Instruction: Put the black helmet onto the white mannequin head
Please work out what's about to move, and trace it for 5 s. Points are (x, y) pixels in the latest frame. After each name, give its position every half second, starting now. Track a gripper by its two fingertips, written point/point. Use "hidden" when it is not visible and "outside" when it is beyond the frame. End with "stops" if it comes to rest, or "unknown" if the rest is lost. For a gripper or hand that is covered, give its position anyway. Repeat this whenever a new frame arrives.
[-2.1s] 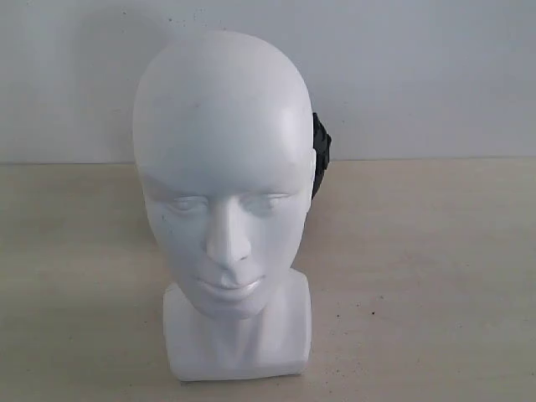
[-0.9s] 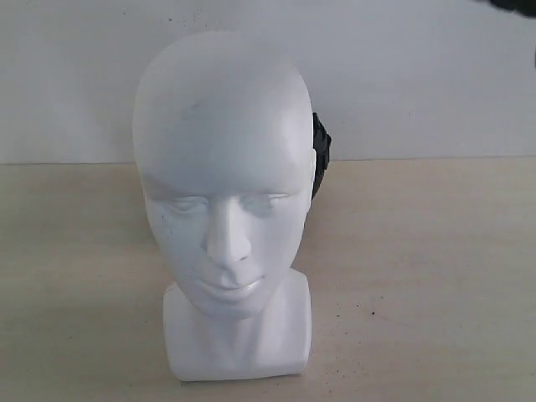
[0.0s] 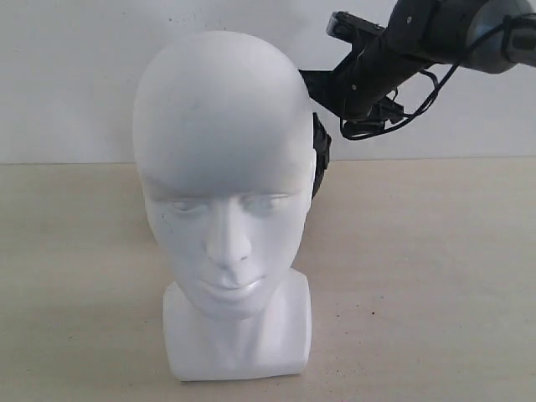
black helmet with tinted visor: (241, 166) (234, 170) (336, 138) (427, 154) (477, 229) (488, 288) (487, 299) (488, 298) (497, 298) stops
right gripper: (291, 74)/(303, 119) (293, 117)/(298, 132) (382, 84)/(390, 96) (472, 76)/(482, 85) (487, 127)/(499, 135) (456, 182)/(471, 189) (444, 167)/(458, 173) (444, 129)/(458, 138) (437, 218)/(464, 233) (435, 296)/(477, 313) (441, 293)/(472, 307)

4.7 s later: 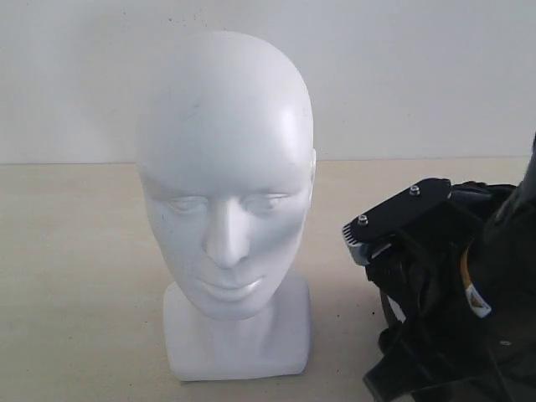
black helmet with tinted visor: (501, 298) (501, 298) (516, 269) (534, 186) (533, 96) (477, 60) (473, 18) (458, 0) (399, 14) (480, 4) (371, 0)
right gripper: (435, 301)/(477, 318) (444, 287)/(468, 300) (464, 248)/(481, 261) (502, 152)/(514, 165) outside outside outside outside outside outside outside

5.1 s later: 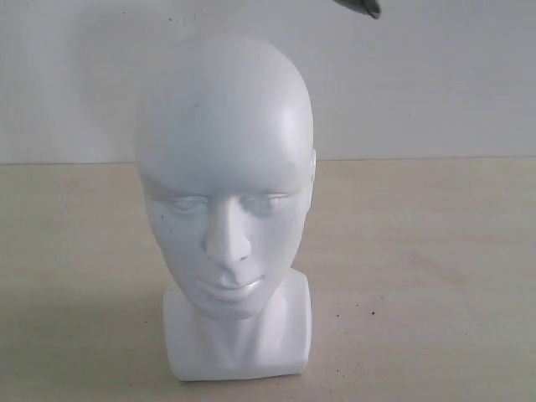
black helmet with tinted visor: (339, 0) hidden (130, 0) (155, 35) (199, 80) (223, 122) (218, 132) (218, 132) (209, 132) stops
right gripper: outside outside outside (318, 29)/(322, 46) (358, 64)/(360, 81) (374, 116)/(374, 132) (345, 126)/(344, 143) (345, 126)/(339, 157) (434, 70)/(440, 127) outside outside

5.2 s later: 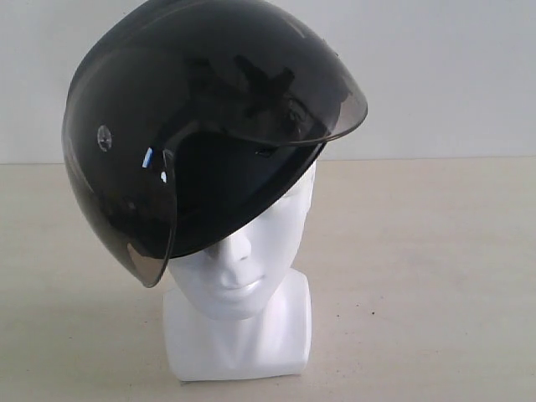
right gripper: outside outside (231, 13)/(243, 12) (227, 8)/(242, 6) (241, 19)/(257, 22) (283, 59)/(297, 73) (319, 80)/(330, 101) (329, 25)/(337, 37) (327, 36)/(336, 50) (317, 90)/(328, 116) outside

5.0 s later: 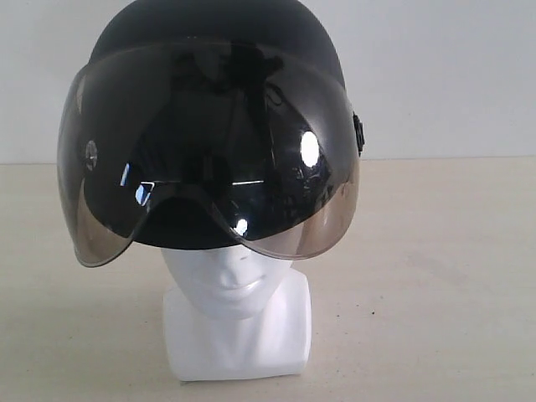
black helmet with tinted visor: (212, 129) (212, 129) (212, 129) (212, 129) (212, 129) (213, 131) (216, 135) (228, 149) (224, 151) (219, 153) (219, 153)
left gripper: outside outside outside outside outside outside (196, 40)/(193, 29) (196, 139)/(193, 129) (186, 156)/(183, 144) (176, 173)/(174, 160) (121, 107)/(117, 94)

